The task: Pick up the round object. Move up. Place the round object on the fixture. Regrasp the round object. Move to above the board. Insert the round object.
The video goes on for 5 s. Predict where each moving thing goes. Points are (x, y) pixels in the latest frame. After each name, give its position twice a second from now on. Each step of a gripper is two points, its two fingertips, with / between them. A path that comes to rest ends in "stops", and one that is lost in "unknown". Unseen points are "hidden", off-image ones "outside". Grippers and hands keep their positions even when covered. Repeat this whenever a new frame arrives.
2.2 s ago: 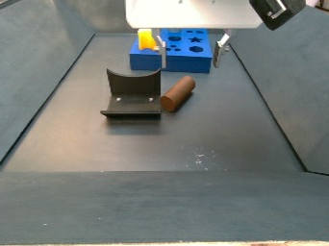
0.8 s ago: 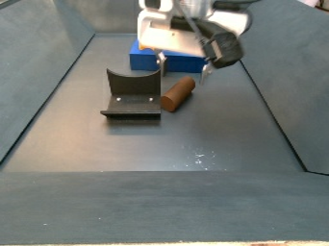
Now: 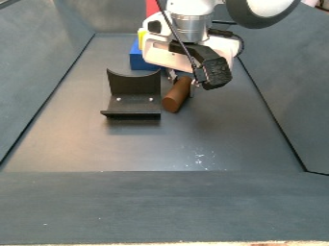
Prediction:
brown cylinder: (177, 94) (178, 95) (178, 87) (177, 79) (177, 66) (178, 44) (176, 19) (170, 2) (165, 8) (149, 21) (134, 26)
gripper: (176, 91)/(189, 94) (176, 91)/(189, 95) (175, 92)/(189, 95) (175, 81)/(189, 85) (176, 64)/(191, 68) (176, 43)/(193, 46) (177, 19)/(195, 22) (161, 1)/(181, 4) (157, 11)/(177, 13) (136, 24)/(156, 26) (121, 24)/(141, 26)

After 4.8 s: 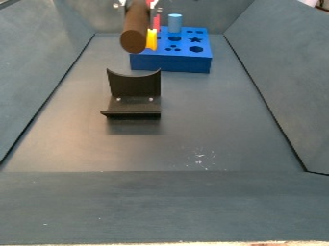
brown cylinder: (136, 26) (131, 27) (130, 27) (131, 27) (133, 57) (132, 85) stops
gripper: (127, 24)/(147, 26) (121, 23)/(141, 25) (122, 22)/(142, 23) (122, 22)/(142, 22) (124, 52)/(142, 51) (125, 76)/(141, 76) (118, 78)/(148, 77) (110, 60)/(149, 59) (105, 33)/(148, 32) (108, 5)/(150, 3) (108, 6)/(150, 3)

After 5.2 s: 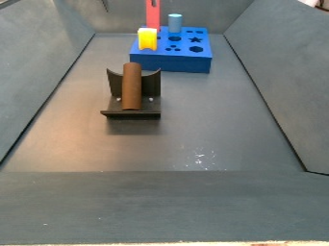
gripper: (108, 7)/(150, 3) (109, 9)/(151, 4) (109, 11)/(151, 4) (109, 12)/(151, 5) (108, 13)/(151, 6) (107, 11)/(152, 6) (107, 9)/(152, 6) (107, 7)/(153, 5) (107, 6)/(153, 4) (113, 34)/(156, 31) (116, 61)/(156, 58)

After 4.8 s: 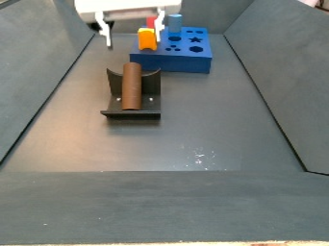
brown cylinder: (132, 86) (132, 86) (132, 86) (134, 83) (133, 65) (127, 34) (120, 6) hidden hidden hidden hidden
gripper: (115, 51)/(156, 47) (117, 73)/(155, 71) (117, 83)/(153, 81) (127, 81)/(144, 80) (124, 58)/(143, 56) (116, 30)/(138, 28) outside outside outside outside outside

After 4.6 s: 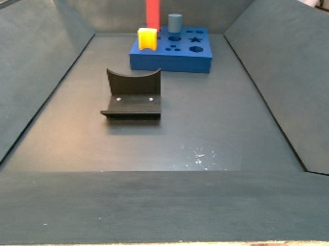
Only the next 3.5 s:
brown cylinder: hidden hidden hidden hidden (175, 1) (175, 6) (175, 14) (175, 22)
gripper: outside outside outside outside outside outside (168, 11)/(181, 12) (170, 16)/(182, 16)

